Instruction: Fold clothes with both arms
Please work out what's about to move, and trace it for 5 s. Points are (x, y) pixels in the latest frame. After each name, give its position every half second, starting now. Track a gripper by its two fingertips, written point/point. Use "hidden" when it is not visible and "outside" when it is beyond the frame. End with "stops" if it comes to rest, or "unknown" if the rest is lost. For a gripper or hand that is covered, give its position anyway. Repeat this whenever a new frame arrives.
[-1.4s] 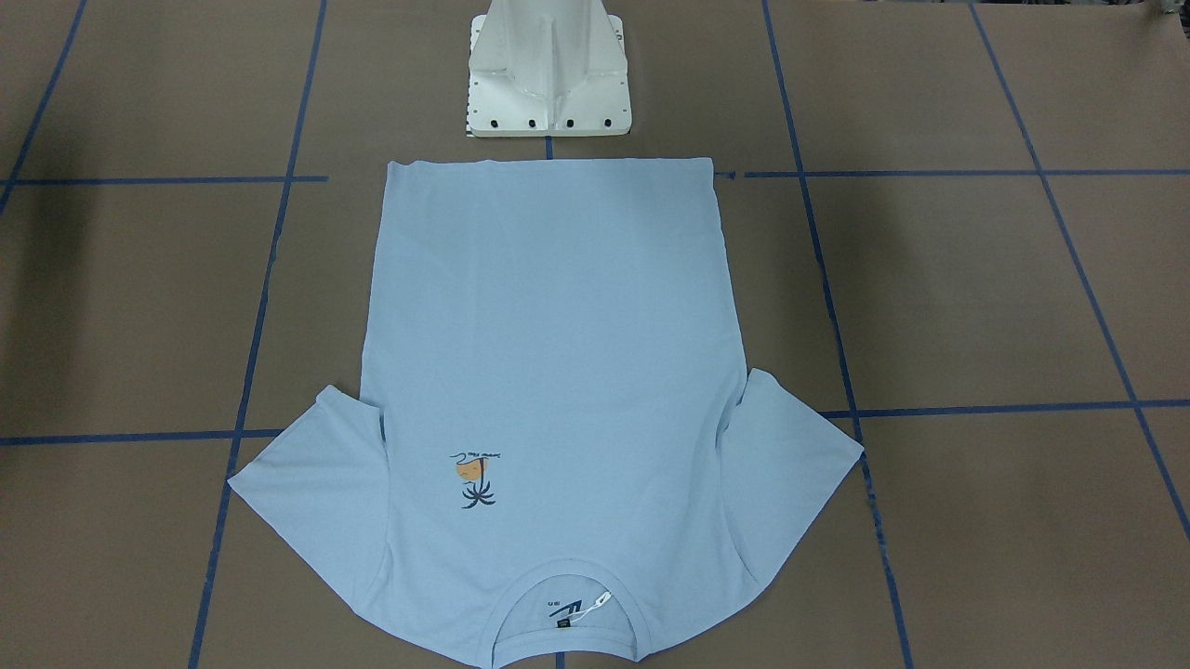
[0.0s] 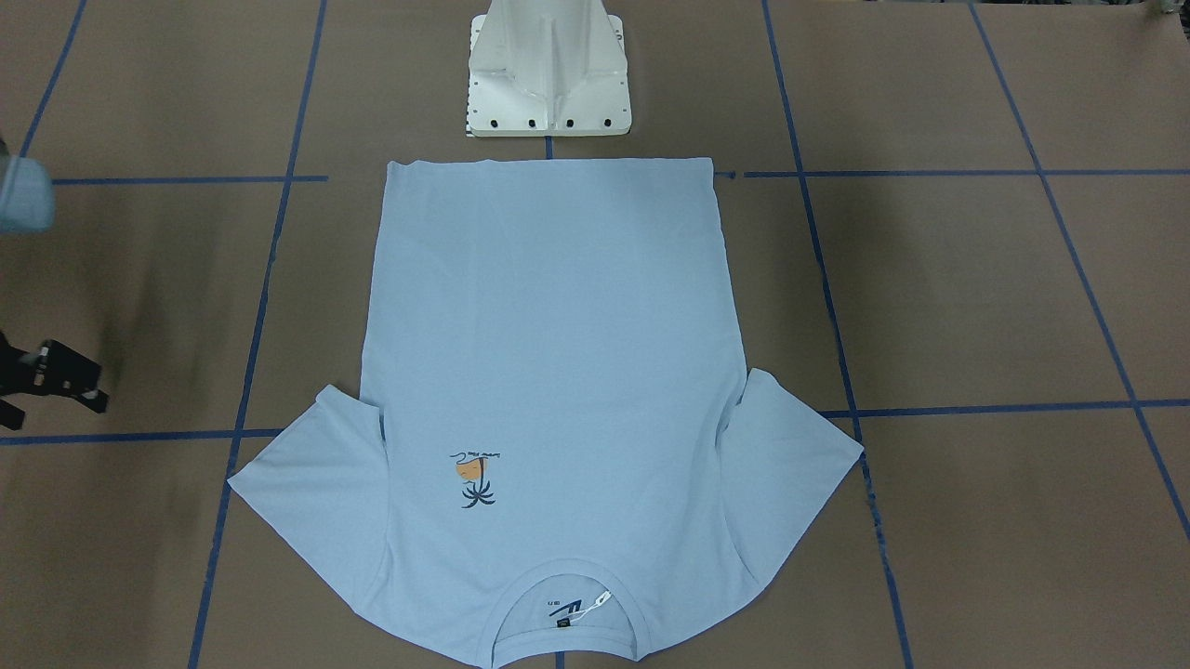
robot's left gripper: outside outside outside outside outside outside outside/(1157, 236) (1081, 324)/(1025, 291) (961, 405)/(909, 388) (898, 440)/(854, 437) (866, 447)/(829, 447)
robot's right gripper: (96, 402)/(18, 418) (260, 476)/(190, 482) (268, 483)/(213, 486) (255, 484)/(230, 485) (292, 472)/(292, 472) (425, 467)/(425, 467) (471, 495)/(468, 495) (505, 464)/(454, 456) (422, 351)/(363, 349) (381, 315)/(324, 314) (376, 319)/(318, 317)

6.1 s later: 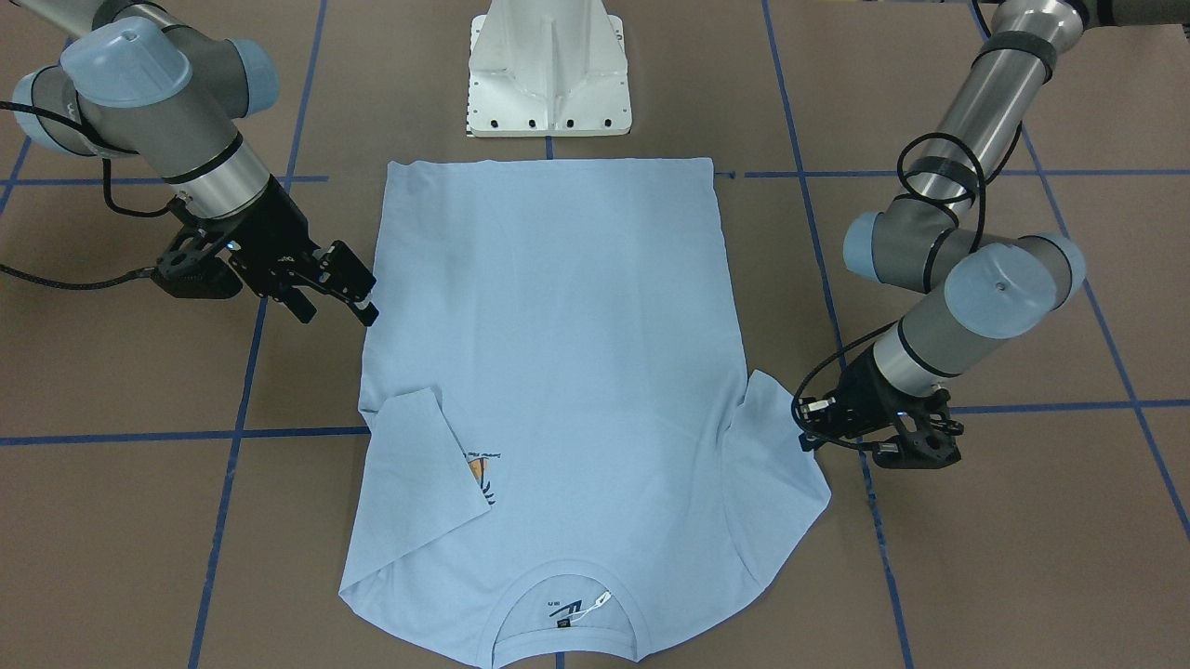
robot's left gripper: (805, 447)/(804, 447) (694, 433)/(693, 433) (658, 445)/(657, 445) (654, 420)/(618, 423) (670, 347)/(618, 344) (678, 330)/(627, 327) (684, 330)/(634, 327) (686, 330)/(636, 328) (687, 331)/(637, 329) (674, 314)/(625, 312) (671, 234)/(626, 233)
robot's right gripper: (372, 323)/(315, 320) (368, 330)/(311, 326) (368, 334)/(310, 330) (378, 325)/(321, 321) (427, 230)/(376, 224) (420, 180)/(377, 167) (405, 174)/(372, 163) (403, 173)/(383, 166) (406, 171)/(387, 165) (396, 165)/(396, 165) (399, 159)/(399, 159)

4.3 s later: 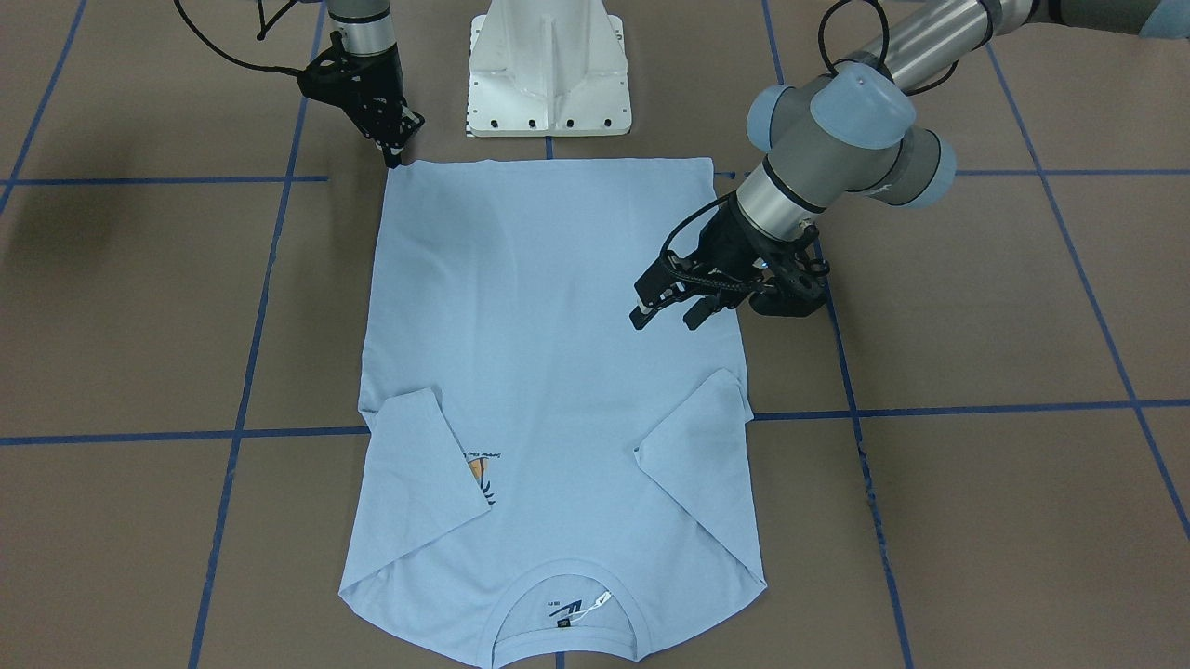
light blue T-shirt: (554, 411) (554, 411) (554, 411) (554, 411) (554, 411) (554, 411) (554, 411) (554, 411) (555, 421) (556, 431) (557, 456)
robot's left gripper: (684, 327)/(634, 325) (670, 260)/(625, 257) (693, 188)/(649, 190) (721, 166)/(684, 173) (721, 163)/(690, 170) (718, 164)/(691, 171) (714, 167)/(695, 172) (698, 163)/(698, 163) (695, 125)/(694, 125) (704, 161)/(703, 161) (744, 301)/(744, 301)
robot's right gripper: (395, 167)/(395, 167) (399, 160)/(399, 160) (397, 161)/(397, 161) (396, 162)/(396, 162) (396, 162)/(396, 162) (395, 162)/(395, 162) (395, 162)/(395, 162) (396, 161)/(396, 161) (381, 139)/(381, 139) (378, 190)/(378, 190) (361, 333)/(361, 333)

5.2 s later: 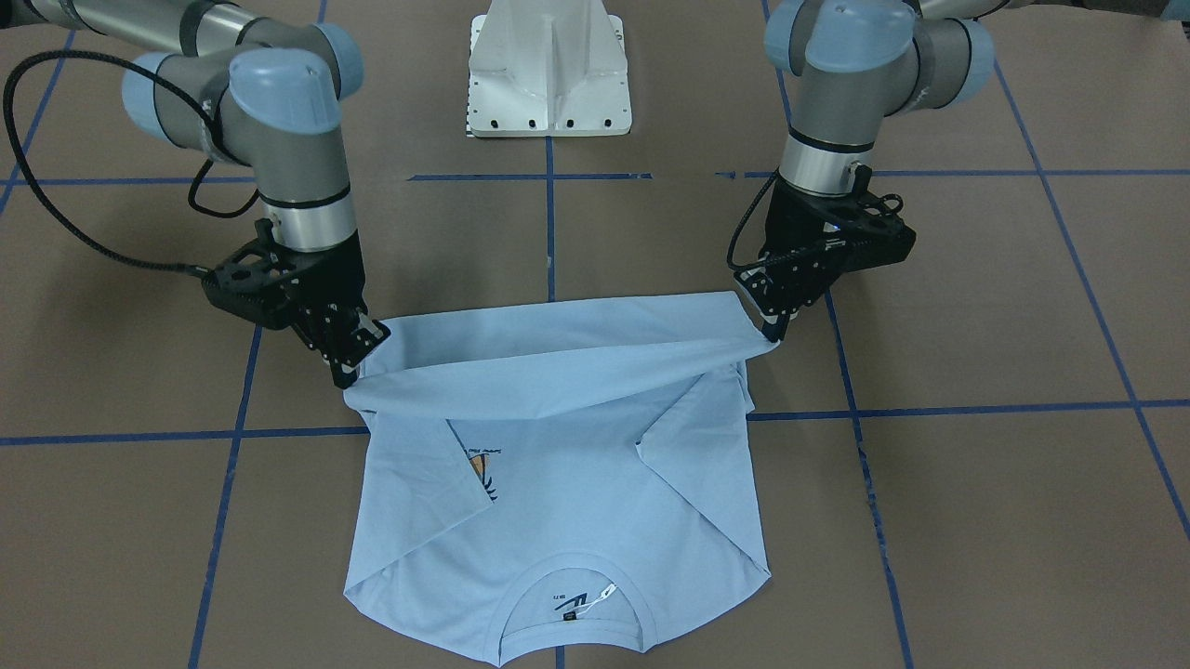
light blue T-shirt: (558, 472) (558, 487) (558, 491) (559, 495) (560, 498) (560, 498) (560, 498) (560, 498) (560, 498) (530, 461) (484, 397)
robot's left gripper: (769, 340)/(769, 340) (774, 456)/(773, 456) (784, 523)/(783, 524) (796, 545)/(794, 545) (816, 547)/(781, 554) (809, 543)/(773, 548) (815, 522)/(780, 525) (812, 516)/(777, 520) (813, 514)/(778, 518) (808, 511)/(773, 515) (746, 467)/(713, 467)
robot's right gripper: (347, 384)/(347, 384) (334, 488)/(334, 488) (340, 546)/(340, 546) (341, 555)/(341, 555) (347, 554)/(343, 551) (373, 432)/(342, 416) (403, 375)/(369, 358) (390, 375)/(358, 358) (374, 371)/(366, 367) (364, 344)/(363, 344) (352, 206)/(351, 205)

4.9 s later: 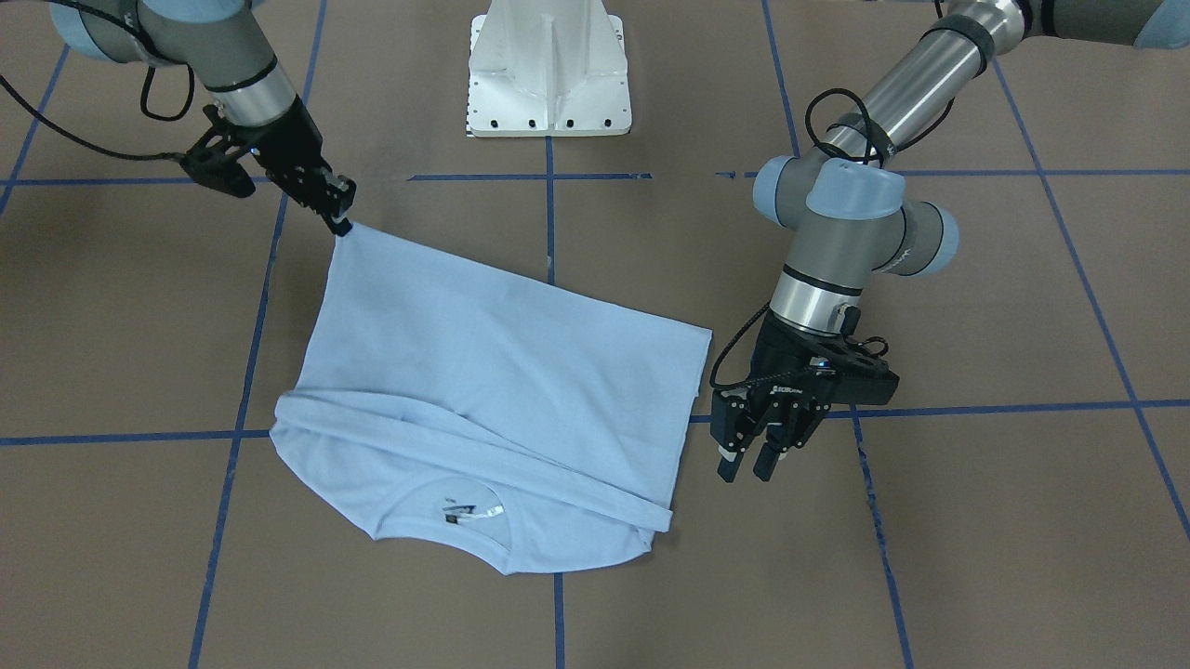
light blue T-shirt: (489, 411) (462, 329) (443, 269) (443, 269) (443, 269) (446, 271) (487, 289) (522, 315) (547, 356) (563, 383) (563, 383)
robot's left gripper: (762, 481)/(728, 482) (707, 398)/(674, 394) (653, 310)/(622, 310) (652, 263)/(622, 271) (648, 262)/(621, 272) (632, 273)/(630, 274) (652, 299)/(652, 299) (704, 375)/(703, 375) (705, 497)/(704, 498) (704, 490)/(676, 497) (720, 404)/(688, 407)
robot's right gripper: (347, 237)/(346, 236) (386, 90)/(385, 90) (398, 99)/(369, 92) (364, 197)/(320, 182) (348, 245)/(304, 228) (347, 248)/(303, 231) (344, 251)/(300, 233) (347, 251)/(302, 234) (391, 260)/(345, 245) (455, 247)/(405, 238) (508, 215)/(452, 218)

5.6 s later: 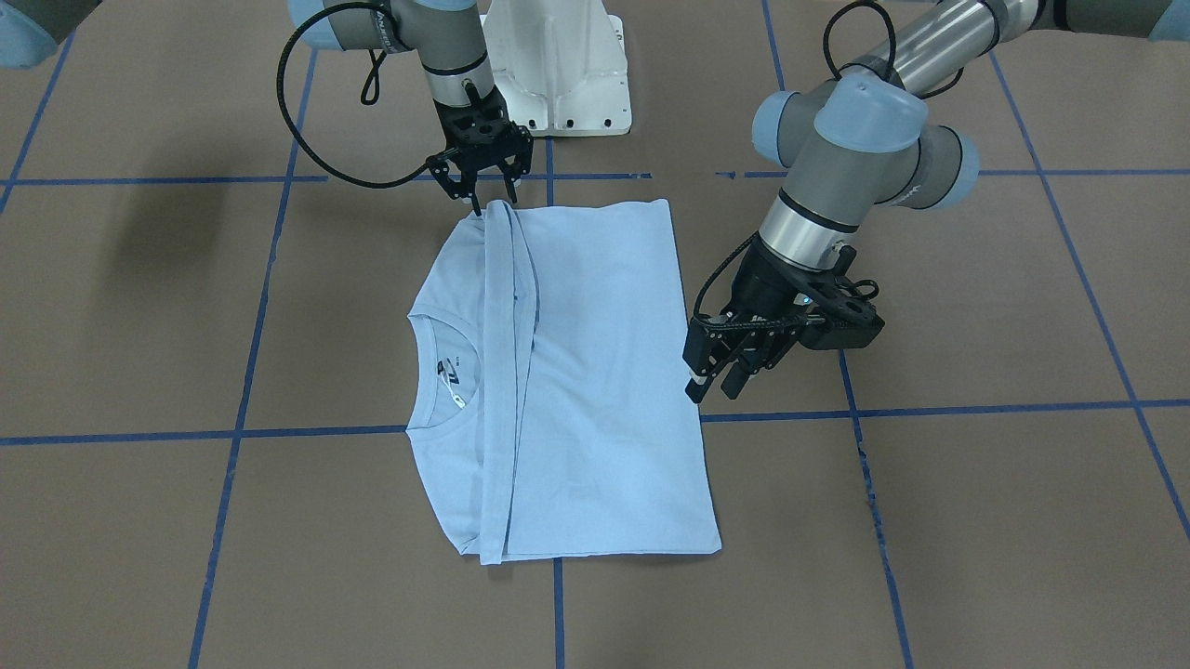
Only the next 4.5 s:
light blue T-shirt: (563, 383) (563, 383) (563, 383) (563, 382) (557, 377) (550, 368) stops
robot's right gripper: (512, 201)/(479, 213) (512, 203)/(483, 216) (511, 204)/(487, 214) (497, 210)/(495, 211) (464, 209)/(463, 209) (440, 197)/(439, 197) (446, 182)/(417, 188) (470, 194)/(438, 200) (468, 220)/(437, 225) (451, 229)/(449, 229)

